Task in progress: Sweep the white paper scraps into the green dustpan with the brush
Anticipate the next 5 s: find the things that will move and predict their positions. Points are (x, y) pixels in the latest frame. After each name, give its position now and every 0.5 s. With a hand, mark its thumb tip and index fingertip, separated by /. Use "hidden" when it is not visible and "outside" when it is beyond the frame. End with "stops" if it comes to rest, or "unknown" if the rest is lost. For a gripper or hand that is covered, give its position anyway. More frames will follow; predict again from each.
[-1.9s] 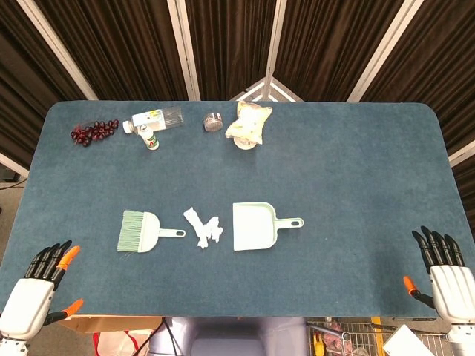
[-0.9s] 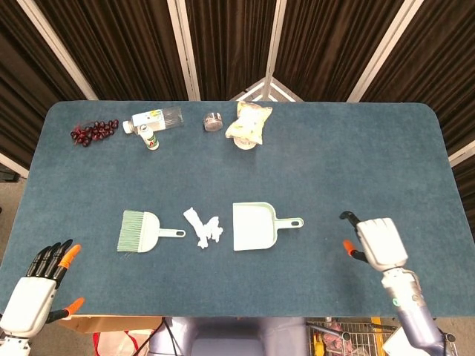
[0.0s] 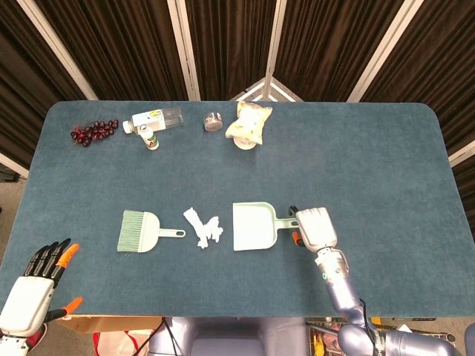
left robot hand: (81, 298)/(78, 245) (82, 297)/(79, 244) (84, 290)/(81, 237) (96, 267)/(97, 219) (124, 244)/(130, 207) (150, 241)/(156, 215) (159, 241)/(165, 219) (160, 243)/(168, 220) (162, 244)/(170, 222) (163, 244)/(170, 224) (164, 240)/(169, 221)

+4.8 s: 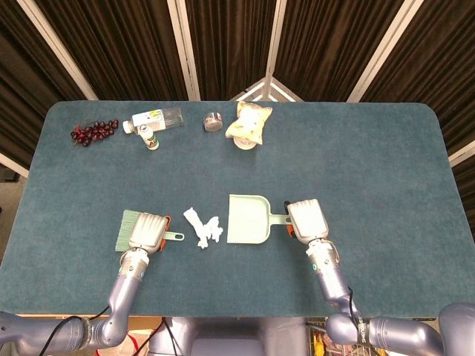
green hand brush: (145, 232) (155, 220) (167, 216) (180, 219) (194, 225) (203, 225) (224, 221) (239, 211) (235, 202) (225, 208) (220, 226)
green dustpan: (255, 220) (253, 221) (250, 224) (248, 225) (247, 225) (248, 225) (247, 226) stops
long white paper scrap: (197, 227) (197, 227) (197, 227) (197, 227) (197, 227) (199, 229) (220, 234) (229, 237) stops
crumpled white paper scrap: (214, 229) (214, 229) (214, 229) (214, 229) (214, 229) (215, 229) (237, 228) (252, 228) (248, 229) stops
left robot hand: (162, 245)/(168, 224) (168, 234)/(172, 217) (176, 228)/(179, 213) (188, 229)/(189, 215) (203, 232)/(204, 218) (212, 231)/(212, 217) (233, 228)/(232, 215) (246, 221)/(245, 207) (240, 214)/(238, 200) (229, 220)/(229, 205) (226, 235)/(228, 222)
right robot hand: (289, 226)/(287, 211) (287, 228)/(285, 212) (285, 229)/(281, 213) (283, 228)/(278, 212) (282, 228)/(278, 211) (283, 228)/(278, 211) (282, 230)/(278, 213) stops

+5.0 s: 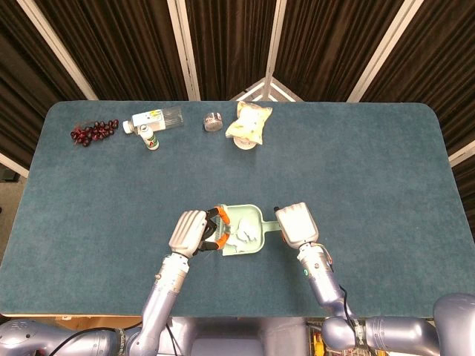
green hand brush: (220, 226) (219, 218) (202, 220) (212, 228) (237, 224) (243, 218) (228, 206) (205, 198) (192, 199) (172, 211) (146, 219)
long white paper scrap: (228, 240) (227, 240) (226, 240) (230, 241) (247, 239) (246, 238) stops
crumpled white paper scrap: (247, 231) (247, 232) (246, 233) (247, 234) (252, 223) (255, 222) (252, 225) stops
left robot hand: (226, 235)/(228, 222) (224, 228)/(224, 214) (208, 229)/(208, 215) (217, 237)/(218, 223) (243, 237)/(243, 222) (246, 233)/(247, 219) (231, 224)/(233, 210) (208, 216)/(210, 201) (194, 216)/(197, 201) (174, 228)/(179, 213) (152, 234)/(159, 217)
right robot hand: (283, 233)/(278, 216) (283, 234)/(278, 217) (282, 234)/(277, 217) (283, 235)/(278, 218) (282, 234)/(278, 218) (286, 234)/(281, 217) (287, 236)/(283, 219) (289, 239)/(284, 216) (296, 238)/(285, 198) (308, 230)/(298, 190) (309, 228)/(298, 188)

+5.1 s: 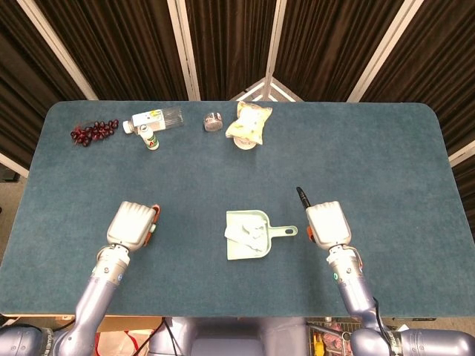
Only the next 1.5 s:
green hand brush: (142, 220) (158, 226) (165, 229) (165, 229)
left robot hand: (149, 235)/(156, 218) (135, 240)/(156, 188) (136, 238)/(145, 185) (109, 283)/(112, 229)
right robot hand: (309, 228)/(298, 188) (307, 229)/(296, 189) (307, 233)/(296, 193) (334, 253)/(327, 209)

